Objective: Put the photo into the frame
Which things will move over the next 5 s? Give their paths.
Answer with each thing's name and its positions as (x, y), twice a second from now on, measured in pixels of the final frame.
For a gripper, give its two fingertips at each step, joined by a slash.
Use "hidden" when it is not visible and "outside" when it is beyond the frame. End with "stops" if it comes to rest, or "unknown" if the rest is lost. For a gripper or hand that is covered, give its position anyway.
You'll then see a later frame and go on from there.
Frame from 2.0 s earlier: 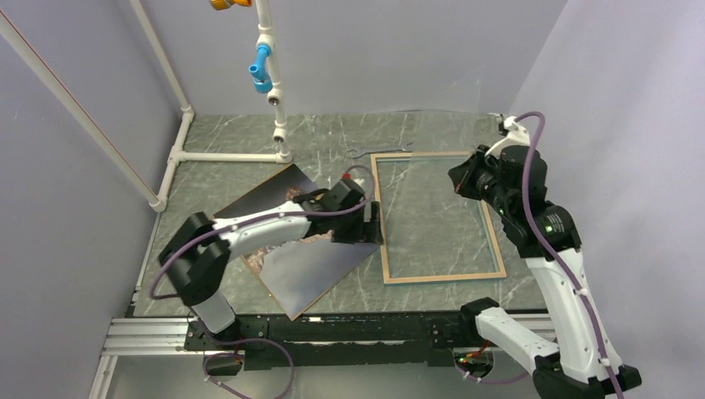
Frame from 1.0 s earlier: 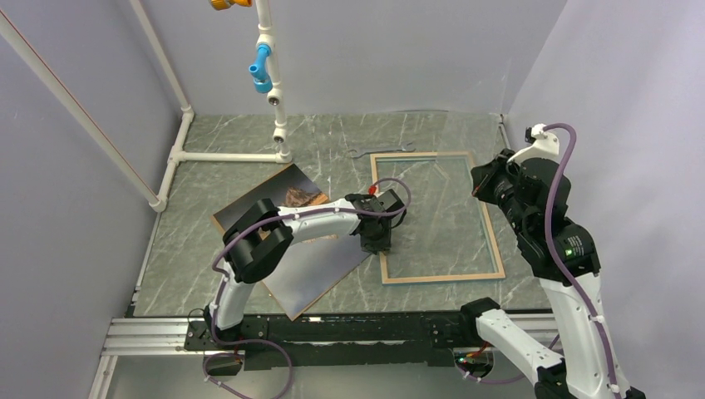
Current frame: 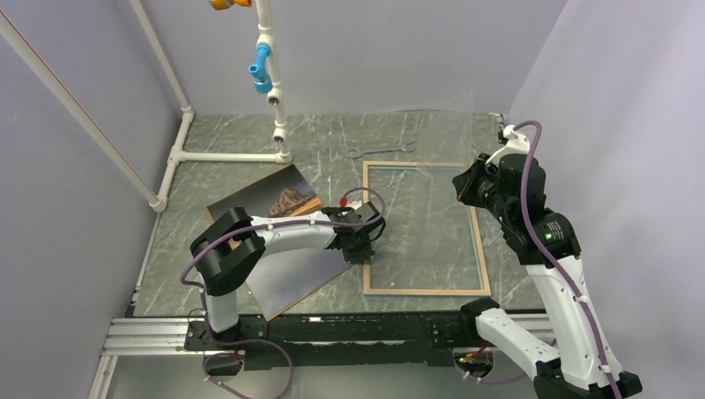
clear plastic sheet: (446, 177) (439, 180) (425, 182) (427, 184) (428, 186) stops
robot's left gripper: (367, 262)/(367, 261) (355, 261)/(383, 256) (350, 247)/(376, 243) (355, 231)/(379, 229) (345, 232)/(372, 229) (343, 230)/(362, 227) (347, 220)/(349, 220) (346, 230)/(346, 230) (348, 235)/(348, 235) (339, 244)/(346, 245) (321, 251)/(338, 253)
robot's right gripper: (456, 179)/(456, 179) (448, 180)/(449, 180) (433, 183)/(434, 183) (433, 182)/(433, 182) (442, 185)/(442, 186) (439, 186)/(440, 186) stops

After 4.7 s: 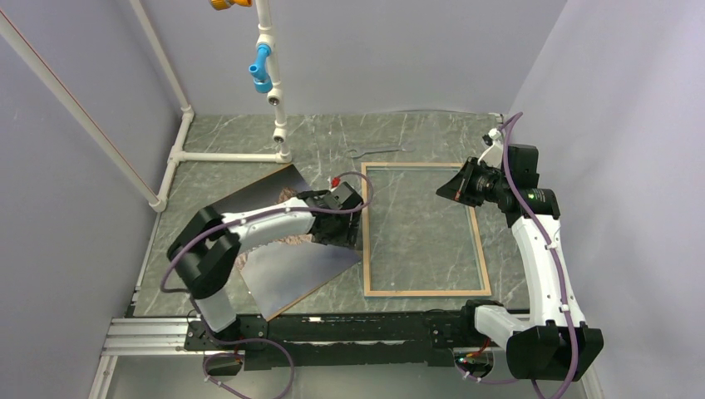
mountain landscape photo: (282, 237) (282, 237) (282, 237) (281, 236) (277, 233) (270, 232) stops
robot's left gripper: (328, 243)/(351, 246) (314, 282)/(319, 282) (301, 304)/(301, 304) (292, 304)/(292, 304) (289, 300)/(289, 300) (264, 292)/(265, 291) (283, 271)/(307, 264) (353, 249)/(376, 251) (360, 258)/(368, 259) (358, 259)/(362, 259) (355, 261)/(359, 261)
robot's right gripper: (439, 191)/(439, 191) (438, 191)/(439, 191) (438, 191)/(439, 191) (437, 191)/(438, 191) (437, 191)/(437, 192) (434, 194)/(434, 194) (438, 190)/(438, 190) (453, 185)/(453, 185) (453, 187)/(453, 188) (448, 187)/(448, 187) (445, 186)/(445, 186)

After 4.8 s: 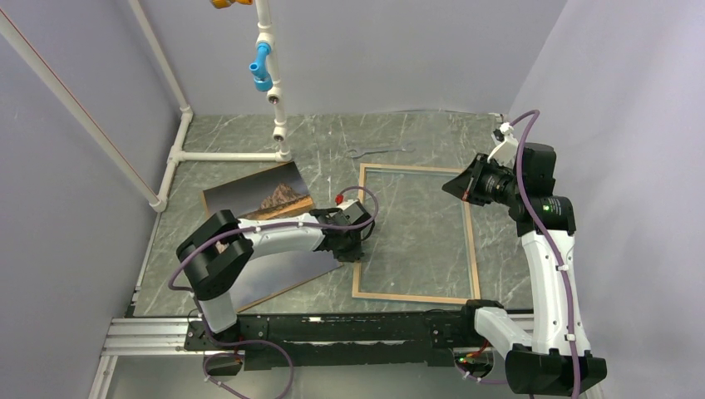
clear plastic sheet: (433, 185) (433, 185) (431, 186) (427, 190) (427, 193) stops
robot's left gripper: (355, 260)/(358, 260) (352, 269)/(356, 269) (337, 265)/(363, 262) (325, 255)/(346, 249) (339, 238)/(358, 236) (350, 238)/(350, 238) (344, 234)/(344, 234) (334, 235)/(351, 230) (349, 227)/(370, 225) (353, 229)/(354, 229) (340, 228)/(350, 226)

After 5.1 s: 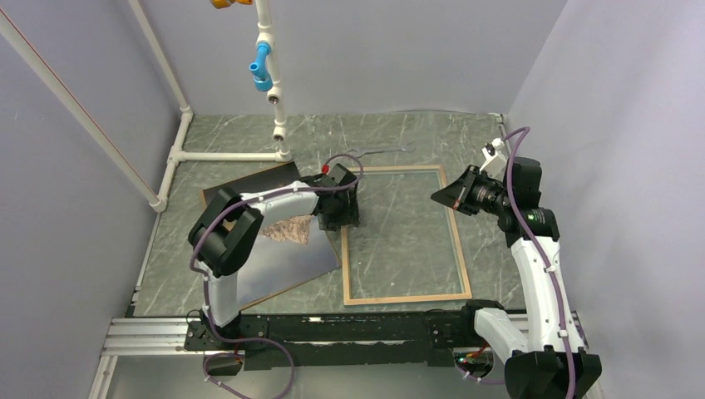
clear plastic sheet: (422, 196) (414, 201) (412, 203) (410, 204) (409, 206) (408, 208) (407, 208) (407, 209) (407, 211) stops
robot's left gripper: (336, 229)/(357, 225) (328, 244)/(344, 240) (326, 249)/(338, 247) (330, 245)/(342, 243) (333, 248)/(342, 246) stops
robot's right gripper: (433, 195)/(433, 195) (426, 195)/(426, 195) (424, 195)/(424, 195) (424, 195)/(424, 195) (422, 198)/(423, 198) (421, 200)/(421, 200) (420, 200)/(420, 200) (419, 201)/(419, 201) (420, 202)/(420, 203) (422, 206)/(423, 206) (423, 207)/(423, 207)

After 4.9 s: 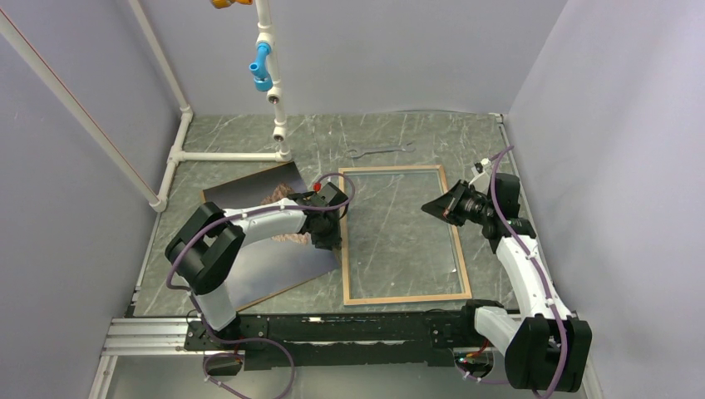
clear plastic sheet: (407, 215) (404, 219) (401, 223) (398, 228) (398, 230) (398, 232) (399, 233) (401, 233) (401, 233) (401, 233) (411, 231)
robot's left gripper: (332, 248)/(338, 247) (332, 248)/(338, 248) (332, 248)/(338, 248) (332, 248)/(338, 248) (332, 248)/(338, 248) (332, 248)/(338, 248) (332, 248)/(339, 248) (325, 244)/(346, 244) (326, 242)/(350, 241) (337, 245)/(352, 244) (354, 236)/(360, 236)
robot's right gripper: (423, 207)/(423, 207) (421, 212)/(427, 216) (416, 213)/(430, 222) (414, 215)/(433, 228) (417, 218)/(439, 231) (423, 223)/(447, 235) (427, 224)/(452, 236) (430, 222)/(456, 234) (434, 223)/(461, 236) (429, 216)/(455, 229) (426, 209)/(451, 221)

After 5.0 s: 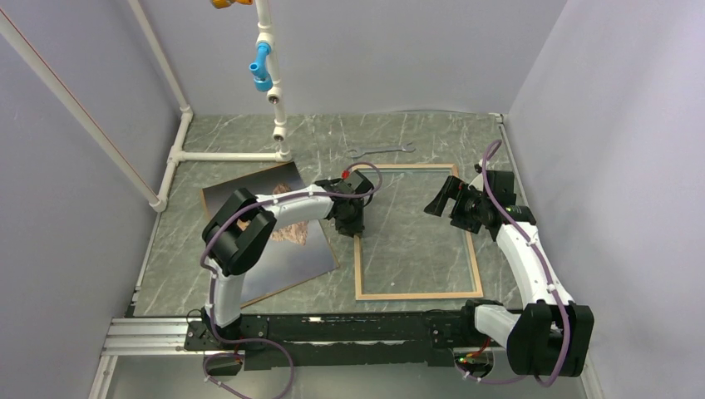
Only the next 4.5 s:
robot's left gripper: (355, 236)/(360, 236) (362, 236)/(368, 236) (355, 239)/(379, 237) (312, 228)/(333, 220) (250, 205)/(276, 196) (226, 213)/(255, 204) (229, 217)/(258, 207) (236, 221)/(266, 211) (249, 233)/(280, 223) (263, 263)/(283, 255)
robot's right gripper: (426, 209)/(451, 221) (425, 210)/(450, 223) (424, 209)/(448, 222) (383, 216)/(409, 221) (304, 263)/(332, 259) (291, 283)/(322, 276) (291, 284)/(323, 277) (308, 266)/(339, 262) (319, 250)/(349, 248) (317, 258)/(338, 256)

